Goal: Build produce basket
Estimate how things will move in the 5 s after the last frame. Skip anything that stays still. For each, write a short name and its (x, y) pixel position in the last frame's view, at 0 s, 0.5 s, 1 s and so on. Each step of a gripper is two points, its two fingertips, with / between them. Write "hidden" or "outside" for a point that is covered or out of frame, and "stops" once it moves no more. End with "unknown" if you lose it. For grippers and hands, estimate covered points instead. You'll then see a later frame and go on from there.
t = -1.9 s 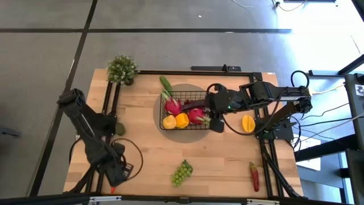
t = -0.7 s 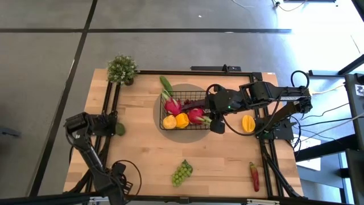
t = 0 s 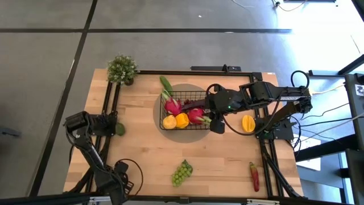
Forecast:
orange carrot: hidden (139, 155) (146, 135) (167, 105) (190, 95) (192, 95) (191, 95) (191, 95) (196, 99) stops
robot's left gripper: (115, 176)/(119, 179) (127, 171)/(127, 171) (138, 141)/(139, 141) (165, 110)/(165, 110) (190, 100)/(190, 100) (189, 98)/(190, 99) (189, 98)/(189, 100) (188, 98)/(188, 99) (188, 97)/(189, 101) (173, 101)/(175, 104) (153, 119)/(155, 122)
robot's right gripper: (202, 115)/(203, 109) (203, 115)/(203, 109) (208, 103)/(209, 97) (214, 97)/(216, 92) (213, 98)/(215, 93) (213, 98)/(215, 93) (213, 98)/(215, 93) (213, 98)/(215, 93) (213, 98)/(215, 93) (213, 98)/(215, 93) (223, 106)/(225, 101)

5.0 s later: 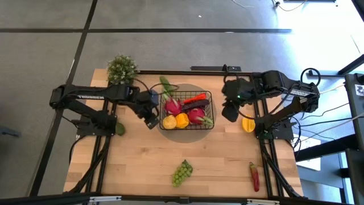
yellow starfruit: (248, 124) (248, 124) (248, 124) (248, 124) (248, 124) (248, 124) (248, 124) (246, 124) (237, 117) (224, 106) (210, 99)
robot's right gripper: (223, 106)/(225, 101) (241, 107)/(245, 106) (252, 116)/(256, 116) (250, 120)/(255, 119) (248, 120)/(251, 118) (248, 117)/(252, 115) (251, 122)/(255, 120) (246, 123)/(250, 122) (244, 122)/(245, 122) (239, 114)/(239, 114) (210, 97)/(210, 97)

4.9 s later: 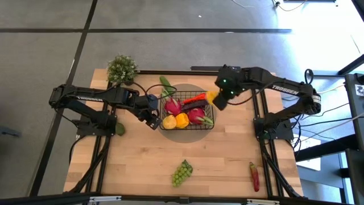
yellow starfruit: (213, 97) (197, 106) (184, 112) stops
robot's left gripper: (154, 120)/(156, 122) (154, 120)/(156, 122) (154, 120)/(156, 122) (153, 120)/(156, 122) (144, 121)/(148, 123) (136, 128)/(140, 130) (153, 132)/(154, 135) (168, 150)/(168, 154) (174, 168)/(173, 173) (177, 169)/(176, 173) (179, 171)/(178, 175)
robot's right gripper: (219, 99)/(219, 99) (191, 105)/(191, 105) (188, 112)/(188, 111) (187, 111)/(189, 109) (189, 102)/(190, 99) (198, 108)/(198, 105) (208, 123)/(208, 119) (219, 127)/(218, 122) (225, 129)/(224, 124) stops

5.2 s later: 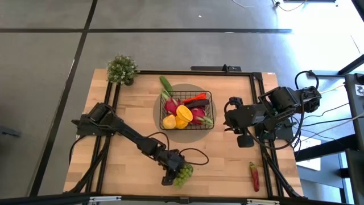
green grape bunch: (183, 174) (184, 173) (185, 163) (182, 124) (177, 105) stops
robot's left gripper: (181, 173)/(180, 177) (180, 175)/(180, 175) (185, 165)/(185, 166) (185, 119)/(185, 119) (174, 103)/(174, 103) (173, 108)/(173, 108) (172, 107)/(174, 110) (169, 104)/(171, 108) (162, 117)/(163, 121) (148, 129)/(151, 131) (148, 128)/(151, 131)
robot's right gripper: (226, 130)/(225, 126) (226, 130)/(225, 126) (226, 130)/(225, 126) (225, 131)/(224, 126) (223, 128)/(223, 124) (223, 128)/(223, 124) (223, 128)/(223, 124) (232, 127)/(232, 122) (240, 142)/(242, 138) (256, 157)/(260, 155) (258, 173)/(262, 172)

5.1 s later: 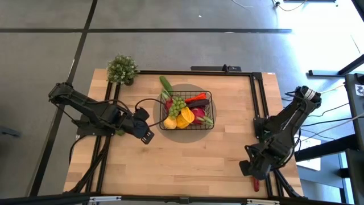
red chili pepper: (255, 177) (255, 177) (255, 178) (253, 177) (251, 176) (245, 167) (232, 139) (220, 112) (214, 110) (209, 108) (205, 108)
robot's right gripper: (257, 173)/(261, 172) (254, 168)/(258, 168) (250, 165)/(253, 164) (252, 166)/(255, 165) (251, 164)/(252, 164) (241, 158)/(241, 158) (231, 133)/(231, 133) (223, 93)/(223, 93) (209, 97)/(209, 97) (208, 99)/(208, 99) (205, 102)/(205, 102)

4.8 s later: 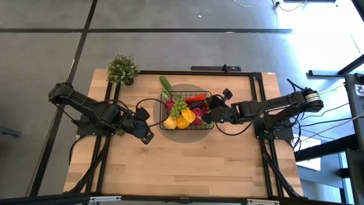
red chili pepper: (206, 107) (202, 110) (202, 111) (201, 112) stops
robot's left gripper: (148, 127)/(151, 130) (148, 127)/(151, 130) (147, 129)/(149, 132) (130, 129)/(133, 131) (120, 133)/(124, 134) (118, 134)/(122, 134) (116, 133)/(120, 133) (115, 130)/(120, 129) (110, 131)/(120, 128) stops
robot's right gripper: (206, 99)/(206, 99) (202, 106)/(202, 106) (199, 111)/(201, 107) (195, 113)/(197, 108) (195, 121)/(195, 116) stops

